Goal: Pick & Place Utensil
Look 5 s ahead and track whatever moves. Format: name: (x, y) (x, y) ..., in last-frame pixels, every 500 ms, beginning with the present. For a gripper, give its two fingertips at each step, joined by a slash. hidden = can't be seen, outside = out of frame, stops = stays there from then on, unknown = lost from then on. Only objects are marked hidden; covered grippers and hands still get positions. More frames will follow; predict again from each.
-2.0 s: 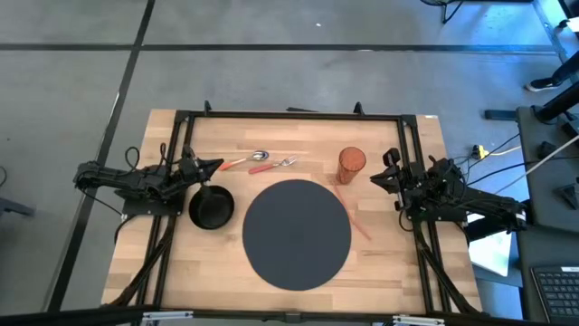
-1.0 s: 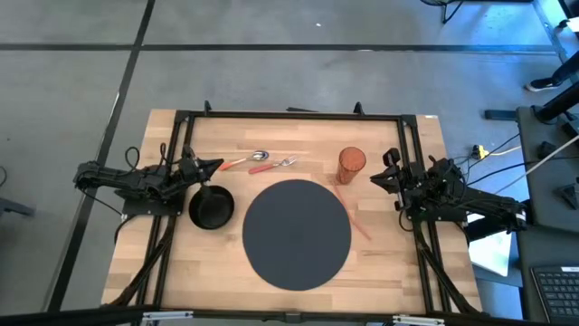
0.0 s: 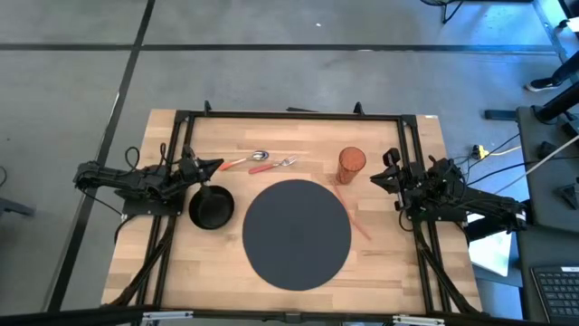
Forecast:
robot's right gripper: (372, 180)/(371, 178) (372, 180)/(371, 178) (372, 180)/(371, 178) (372, 180)/(371, 178) (372, 180)/(371, 178) (372, 180)/(371, 178) (373, 176)/(373, 174) (372, 145)/(372, 144) (361, 132)/(362, 130) (357, 136)/(358, 134) (365, 144)/(366, 142)

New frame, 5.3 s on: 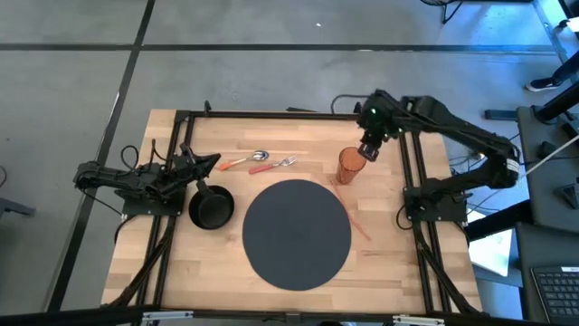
translucent red cup: (350, 165) (350, 165) (350, 165) (350, 165) (350, 165) (350, 165) (350, 165) (348, 168) (345, 176) (342, 184) (340, 194)
robot's right gripper: (361, 140)/(365, 133) (356, 151)/(365, 139) (352, 154)/(359, 142) (348, 158)/(354, 146) (349, 156)/(356, 144) (349, 160)/(356, 148) (351, 157)/(353, 152) (353, 149)/(353, 149) (349, 146)/(350, 146) (345, 168)/(345, 167) (344, 181)/(344, 180)

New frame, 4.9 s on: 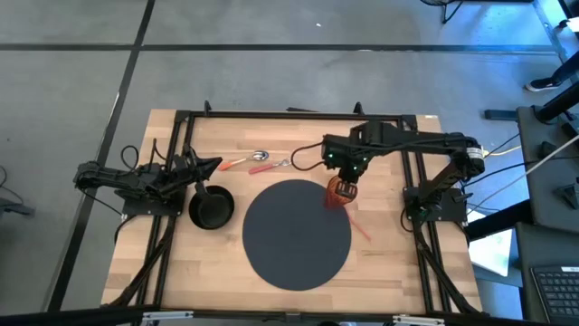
translucent red cup: (340, 192) (338, 199) (336, 202) stops
robot's right gripper: (343, 179)/(343, 178) (339, 185)/(339, 184) (340, 189)/(340, 188) (337, 192)/(337, 188) (340, 189)/(342, 180) (371, 179)/(376, 170) (364, 214)/(369, 207) (355, 228)/(359, 222) (356, 235)/(361, 229) (357, 235)/(362, 229) (362, 232)/(363, 232)

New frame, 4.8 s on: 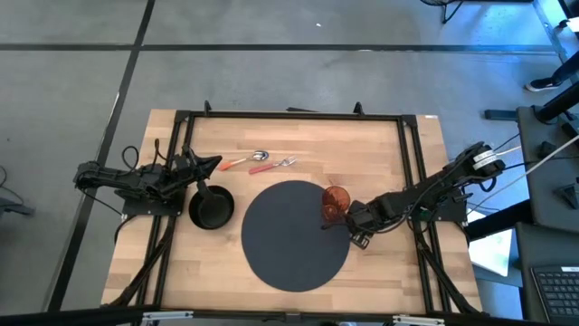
pink straw: (348, 210) (349, 209) (355, 185) (352, 157) (340, 117) (346, 95) (326, 109) (328, 146) (331, 176) (330, 183) (327, 185)
robot's right gripper: (361, 233)/(363, 231) (369, 230)/(370, 230) (382, 209)/(382, 209) (372, 187)/(372, 187) (370, 126)/(370, 126) (388, 89)/(388, 89) (344, 121)/(344, 121) (327, 178)/(327, 178) (332, 191)/(332, 191) (333, 196)/(333, 196) (331, 200)/(331, 199)

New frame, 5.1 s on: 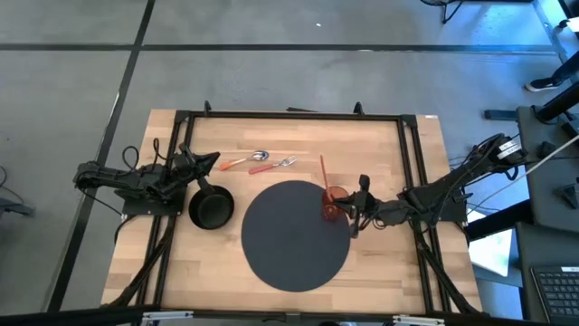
pink straw: (327, 186) (321, 184) (323, 196) (328, 207) (328, 207) (327, 206) (328, 202) (333, 198) (336, 197) (339, 200) (339, 208)
robot's right gripper: (330, 202)/(331, 201) (330, 202)/(331, 198) (329, 200)/(329, 199) (322, 206)/(325, 191) (323, 223)/(322, 202) (314, 210)/(316, 195) (318, 199)/(318, 198) (328, 187)/(328, 187) (329, 190)/(330, 188) (327, 191)/(331, 182) (364, 176)/(364, 169)

